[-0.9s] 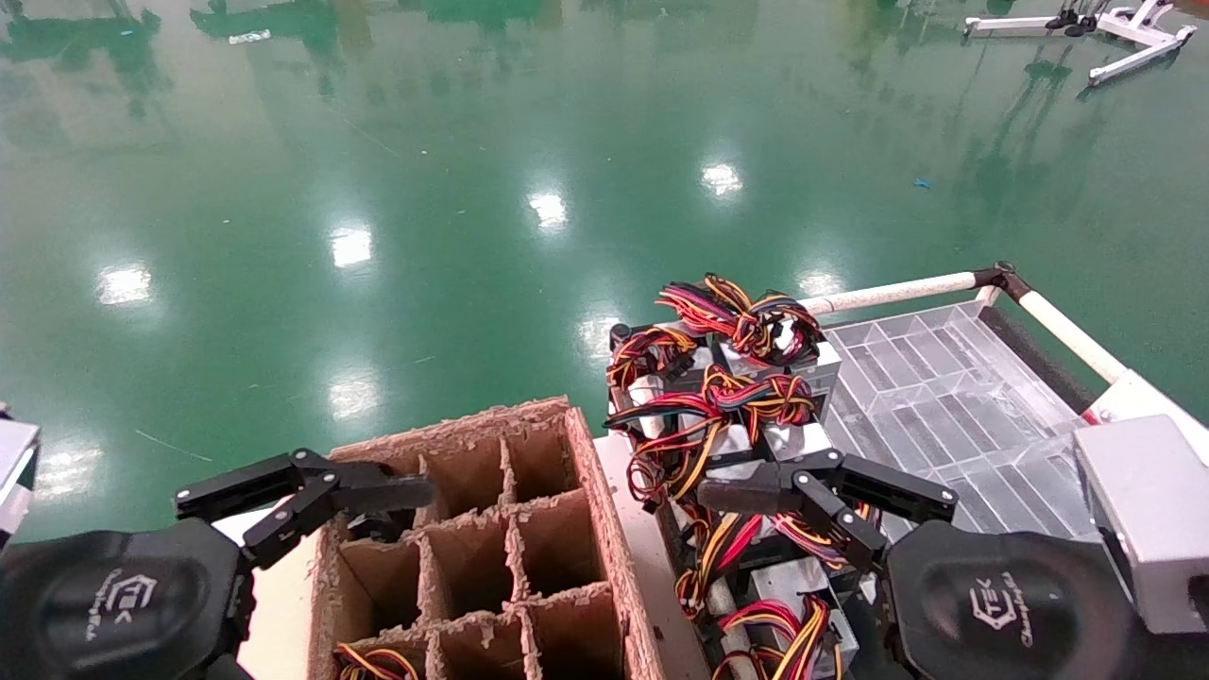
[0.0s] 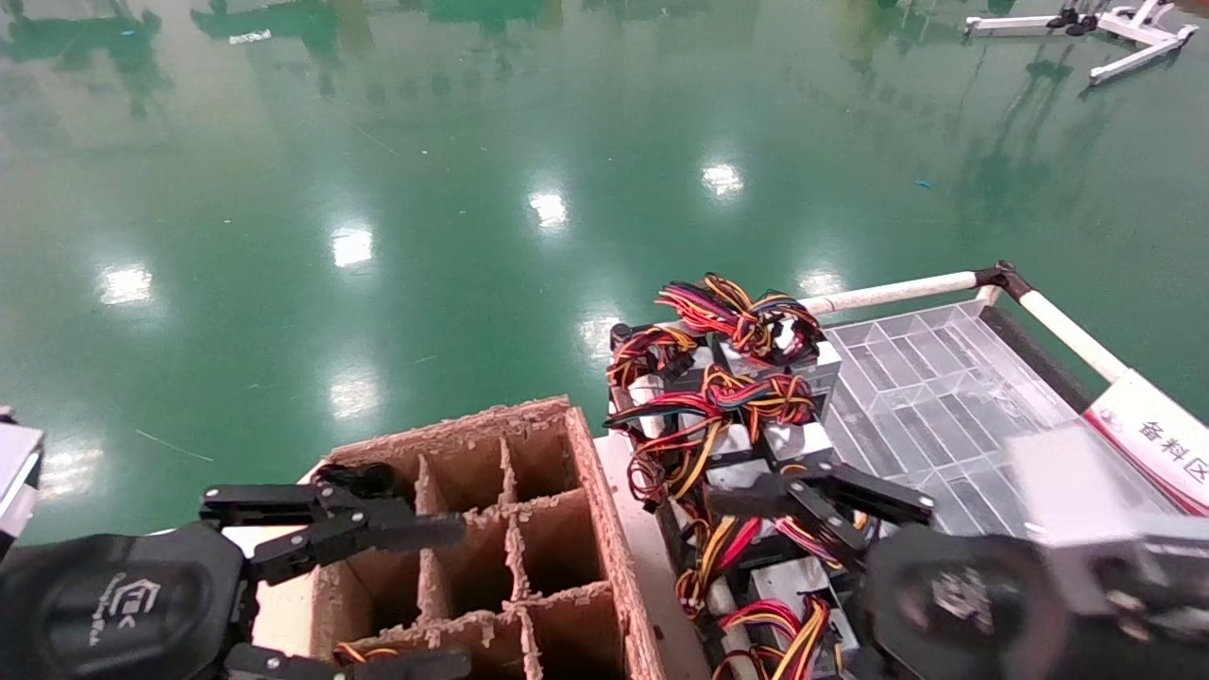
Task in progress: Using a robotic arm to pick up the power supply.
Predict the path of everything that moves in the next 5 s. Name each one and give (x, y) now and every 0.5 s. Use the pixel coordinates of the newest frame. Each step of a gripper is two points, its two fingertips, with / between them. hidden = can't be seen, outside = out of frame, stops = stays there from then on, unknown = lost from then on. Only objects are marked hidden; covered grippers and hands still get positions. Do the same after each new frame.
gray power supply with black cables: (376, 521) (376, 521) (376, 521) (376, 521) (376, 521) (376, 521) (376, 521) (376, 512) (375, 463) (419, 332) (609, 217)
robot's left gripper: (452, 667)/(453, 520) (467, 615)/(467, 558) (470, 592)/(470, 579) (470, 591)/(470, 580) (470, 591)/(470, 580) (468, 609)/(468, 563) (455, 661)/(456, 524) outside/(439, 500) outside/(433, 494) stops
robot's right gripper: outside/(699, 530) (551, 618)/(573, 507) (419, 610)/(441, 505) (384, 604)/(405, 505) (376, 566)/(400, 482) (360, 548)/(379, 492) (360, 534)/(368, 514) (355, 504)/(359, 497) (341, 417)/(346, 410) (375, 217)/(380, 211) (600, 39)/(605, 32)

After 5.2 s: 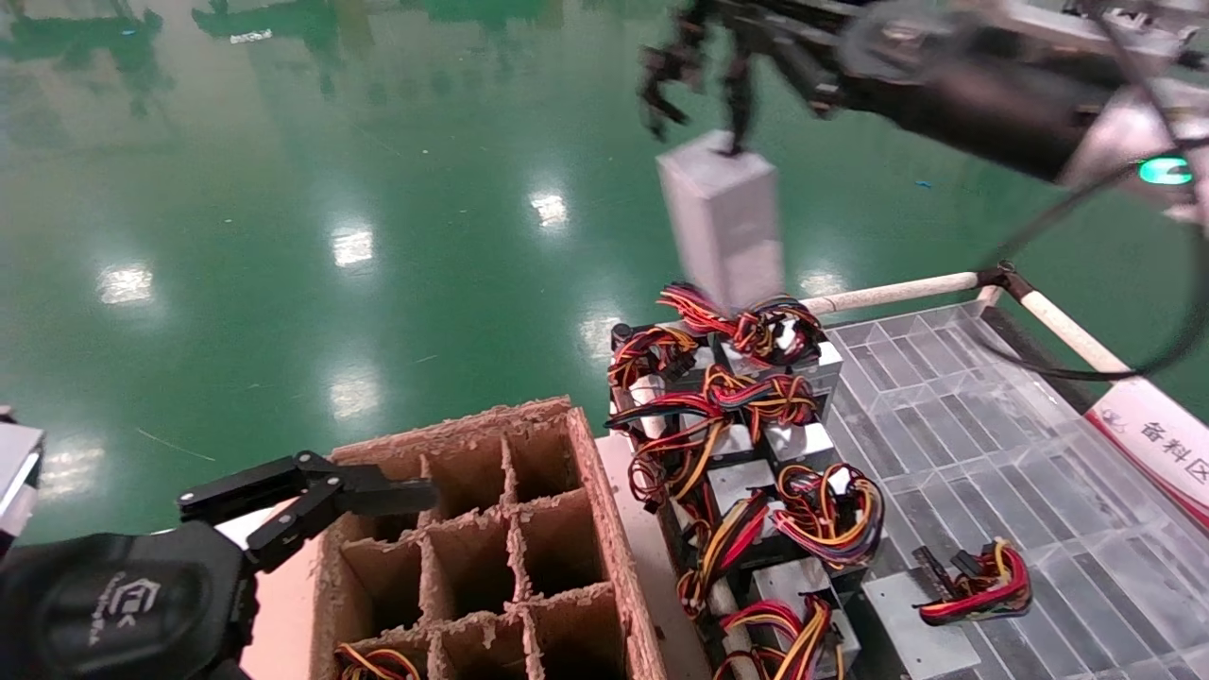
gray power supply with black cables: (716, 191) (874, 254) (897, 313) (855, 356) (824, 392) (836, 398) (848, 403) stops
robot's right gripper: (709, 33)/(715, 26) (905, 108)/(911, 102) (911, 226)/(916, 221) (859, 287)/(864, 283) (847, 305)/(851, 301) (845, 282)/(849, 279) (892, 297)/(896, 296) (911, 330)/(915, 330) (907, 330)/(918, 330) (900, 317)/(927, 314) (892, 318)/(926, 301)

